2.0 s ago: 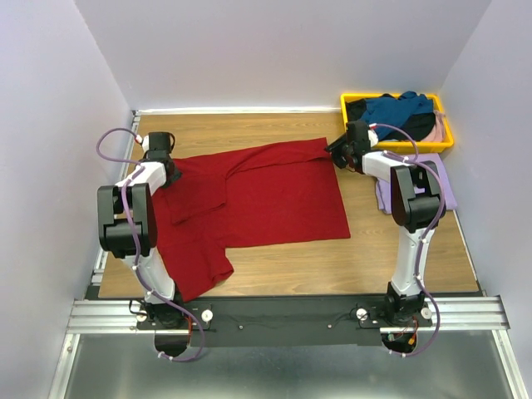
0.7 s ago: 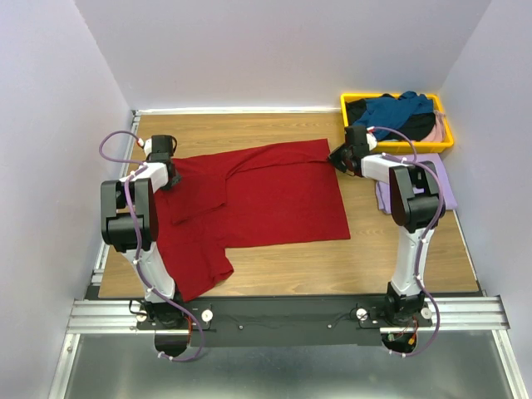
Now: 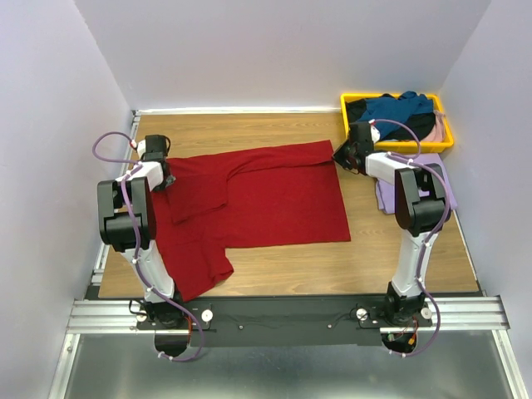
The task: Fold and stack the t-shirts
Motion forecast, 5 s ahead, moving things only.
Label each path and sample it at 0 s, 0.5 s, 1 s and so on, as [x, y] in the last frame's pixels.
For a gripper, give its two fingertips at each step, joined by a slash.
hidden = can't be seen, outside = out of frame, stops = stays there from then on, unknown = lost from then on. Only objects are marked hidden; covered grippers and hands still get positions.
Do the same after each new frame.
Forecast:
robot's left gripper: [158, 188]/[162, 186] [156, 188]/[160, 186] [156, 187]/[160, 185] [154, 182]/[159, 179] [158, 182]/[168, 176] [156, 190]/[171, 183] [155, 190]/[172, 181] [156, 190]/[172, 181] [156, 190]/[173, 182] [155, 191]/[172, 182] [158, 176]/[173, 168]
robot's right gripper: [334, 157]/[334, 157] [336, 158]/[336, 158] [338, 158]/[338, 158] [336, 152]/[342, 154] [269, 154]/[275, 151] [253, 170]/[257, 167] [252, 174]/[254, 172] [253, 173]/[253, 173] [255, 173]/[255, 173] [256, 178]/[259, 175] [285, 164]/[289, 162]

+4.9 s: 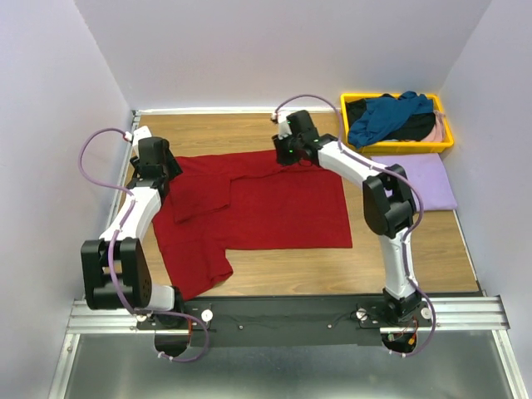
red t-shirt: [248, 211] [248, 211] [248, 211] [248, 204] [249, 191] stops
robot's left gripper: [156, 174]/[172, 166] [158, 177]/[174, 169] [164, 173]/[178, 166] [166, 168]/[176, 163] [166, 156]/[179, 150] [143, 171]/[162, 160] [151, 225]/[165, 216] [157, 220]/[162, 217] [159, 213]/[159, 213] stops
robot's right gripper: [277, 162]/[281, 160] [287, 171]/[290, 169] [306, 162]/[309, 161] [324, 158]/[327, 158] [324, 143]/[331, 143] [322, 155]/[332, 155] [331, 199]/[341, 199] [335, 205]/[346, 206] [344, 218]/[355, 219] [340, 228]/[349, 230] [344, 229]/[344, 229]

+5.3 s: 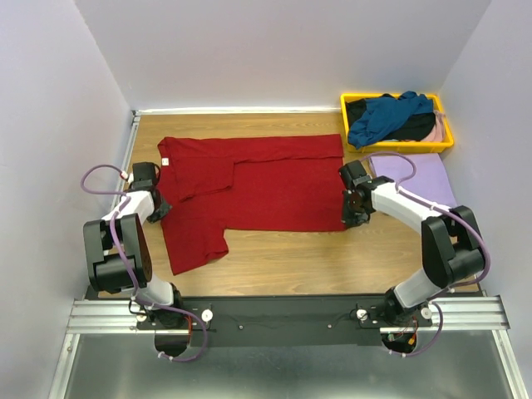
red t-shirt: [248, 192] [248, 178] [248, 173] [248, 171] [248, 170] [248, 170] [248, 170] [248, 170] [249, 169] [251, 165] [251, 165]
robot's left gripper: [161, 216]/[161, 216] [158, 189]/[158, 189] [161, 179]/[161, 179] [161, 175]/[161, 175] [163, 176]/[163, 176] [155, 181]/[169, 172] [170, 193]/[190, 183] [192, 217]/[206, 212] [198, 199]/[198, 199] [199, 149]/[199, 149] [198, 137]/[198, 137]
robot's right gripper: [348, 226]/[348, 226] [349, 188]/[349, 188] [345, 175]/[345, 175] [346, 171]/[346, 171] [345, 175]/[345, 175] [342, 171]/[352, 171] [346, 170]/[364, 172] [344, 179]/[363, 181] [342, 182]/[363, 185] [337, 179]/[360, 183] [328, 176]/[351, 179]

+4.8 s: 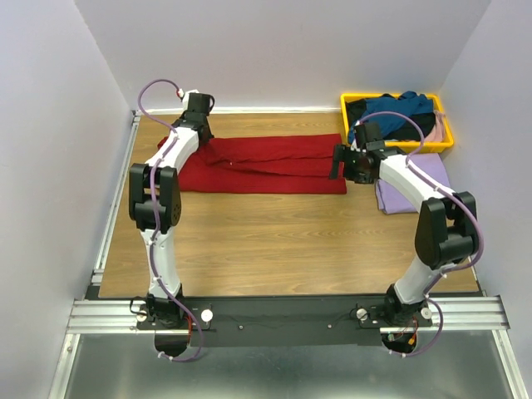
robot's left gripper: [198, 138]/[198, 138] [189, 141]/[206, 136] [166, 161]/[169, 160] [154, 187]/[156, 185] [148, 191]/[152, 187] [140, 192]/[155, 178] [155, 187]/[176, 174] [163, 188]/[184, 177] stops
robot's right gripper: [331, 177]/[354, 181] [323, 173]/[343, 176] [308, 176]/[318, 178] [301, 175]/[309, 177] [298, 172]/[306, 173] [290, 177]/[301, 177] [288, 169]/[306, 162] [283, 175]/[300, 165] [282, 174]/[298, 164] [289, 171]/[305, 160] [311, 159]/[328, 150]

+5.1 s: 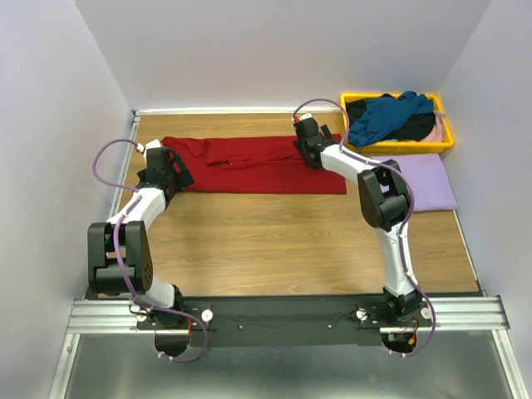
red t-shirt: [251, 165] [251, 165] [252, 165] [253, 165] [255, 165] [255, 166] [260, 171] [263, 174] [265, 176] [269, 188] [272, 199]
robot's left gripper: [165, 189]/[186, 179] [150, 192]/[167, 181] [148, 201]/[162, 190] [147, 192]/[159, 182] [153, 192]/[158, 187] [153, 190]/[153, 190] [150, 202]/[152, 200] [156, 178]/[166, 171] [198, 188]/[206, 184] [198, 208]/[206, 204] [192, 188]/[201, 182]
robot's right gripper: [314, 158]/[332, 149] [313, 156]/[330, 154] [332, 186]/[334, 187] [338, 189]/[339, 189] [341, 188]/[342, 188] [346, 187]/[346, 188] [354, 191]/[355, 192] [335, 177]/[341, 179] [310, 184]/[316, 185] [319, 205]/[327, 206] [297, 182]/[306, 181]

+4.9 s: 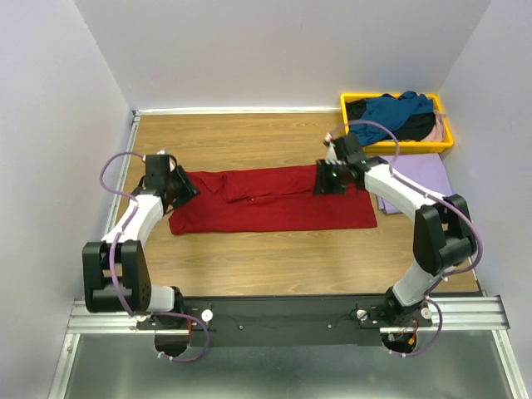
robot's left gripper: [191, 197]/[200, 191] [200, 192]/[207, 187] [209, 190]/[214, 186] [208, 187]/[213, 183] [211, 185]/[215, 183] [214, 187]/[216, 186] [216, 186]/[216, 186] [215, 182]/[216, 181] [215, 182]/[215, 182] [208, 178]/[208, 178] [202, 174]/[202, 174]
robot's right gripper: [313, 194]/[321, 193] [259, 187]/[267, 184] [243, 186]/[250, 182] [241, 187]/[248, 183] [242, 186]/[250, 181] [242, 186]/[250, 181] [239, 187]/[246, 182] [236, 190]/[242, 185] [235, 191]/[241, 186] [229, 197]/[235, 192] [235, 201]/[239, 197]

